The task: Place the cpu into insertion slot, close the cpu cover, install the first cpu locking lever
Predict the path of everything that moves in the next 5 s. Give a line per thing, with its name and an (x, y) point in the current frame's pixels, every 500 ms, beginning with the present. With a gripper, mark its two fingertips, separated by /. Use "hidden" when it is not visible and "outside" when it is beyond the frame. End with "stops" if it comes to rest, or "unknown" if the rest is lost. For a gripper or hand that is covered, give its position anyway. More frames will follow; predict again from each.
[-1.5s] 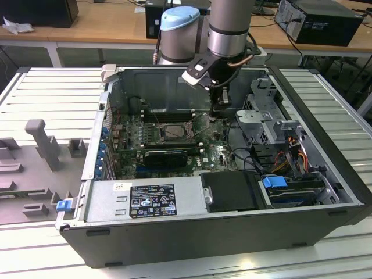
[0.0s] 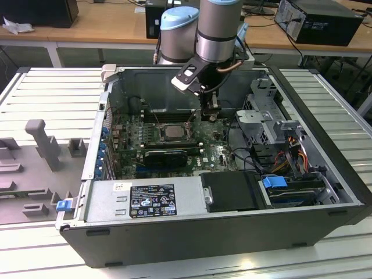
metal CPU socket cover: (191, 123) (187, 125) (183, 127) (180, 129) (176, 131) stops
gripper: (205, 120)/(204, 119) (202, 120)/(202, 119) (197, 120)/(197, 120) (192, 120)/(192, 120) (189, 122)/(189, 122) (181, 123)/(180, 123) (178, 126)/(178, 126) (176, 126)/(176, 126) (176, 126)/(176, 126) (176, 124)/(176, 123) (176, 119)/(176, 119)

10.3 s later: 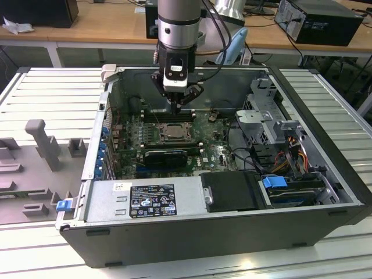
gripper: (175, 113)/(175, 113) (175, 113)/(175, 113) (175, 113)/(175, 113) (175, 113)/(175, 113) (175, 113)/(175, 113) (175, 113)/(175, 113) (175, 113)/(175, 113) (175, 113)/(175, 113) (168, 112)/(168, 112) (157, 113)/(157, 113) (151, 113)/(151, 113)

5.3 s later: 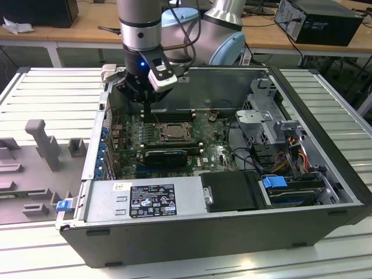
thin metal CPU locking lever: (155, 115) (155, 115) (156, 115) (161, 116) (166, 117) (171, 118) stops
gripper: (148, 113)/(148, 113) (145, 111)/(144, 111) (146, 109)/(146, 109) (153, 108)/(153, 108) (160, 108)/(160, 108) (163, 106)/(163, 106) (166, 110)/(166, 110) (168, 113)/(168, 113) (171, 114)/(171, 114) (173, 114)/(173, 114) (176, 114)/(176, 114)

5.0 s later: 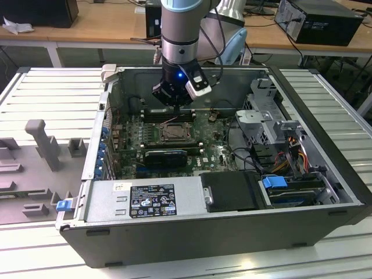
gripper: (176, 114)/(176, 114) (177, 116)/(177, 116) (179, 117)/(179, 117) (179, 119)/(179, 119) (179, 120)/(179, 120) stops

